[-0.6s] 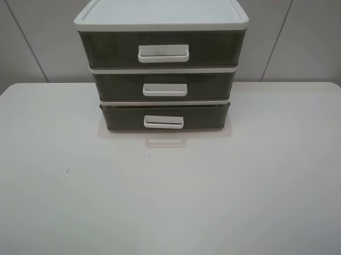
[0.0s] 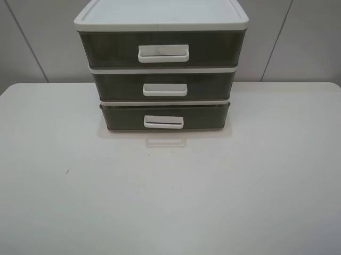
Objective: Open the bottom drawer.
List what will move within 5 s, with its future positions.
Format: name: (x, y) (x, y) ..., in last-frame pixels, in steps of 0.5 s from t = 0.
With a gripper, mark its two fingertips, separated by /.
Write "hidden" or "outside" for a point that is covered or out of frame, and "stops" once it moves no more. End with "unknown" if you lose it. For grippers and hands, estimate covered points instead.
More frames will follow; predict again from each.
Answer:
black robot gripper: outside outside outside (205, 132)/(223, 89) (189, 142)/(201, 96) (173, 152)/(178, 103) (159, 157)/(161, 108) (155, 154)/(157, 108) (161, 150)/(162, 109) (164, 154)/(164, 113) (164, 151)/(164, 116)

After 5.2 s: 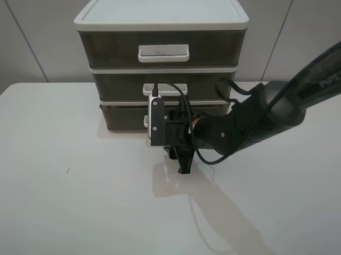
smoky plastic drawer with white handle: (165, 114) (165, 114) (165, 116) (164, 121) (163, 125) (166, 129) stops
black robot gripper: (164, 148)/(164, 117) (162, 132)/(162, 122) (163, 131)/(163, 125) (161, 138)/(161, 132) (160, 144)/(160, 138) (163, 150)/(163, 142) (166, 152)/(168, 135) (194, 131)/(207, 108) (249, 100)/(263, 88) outside outside

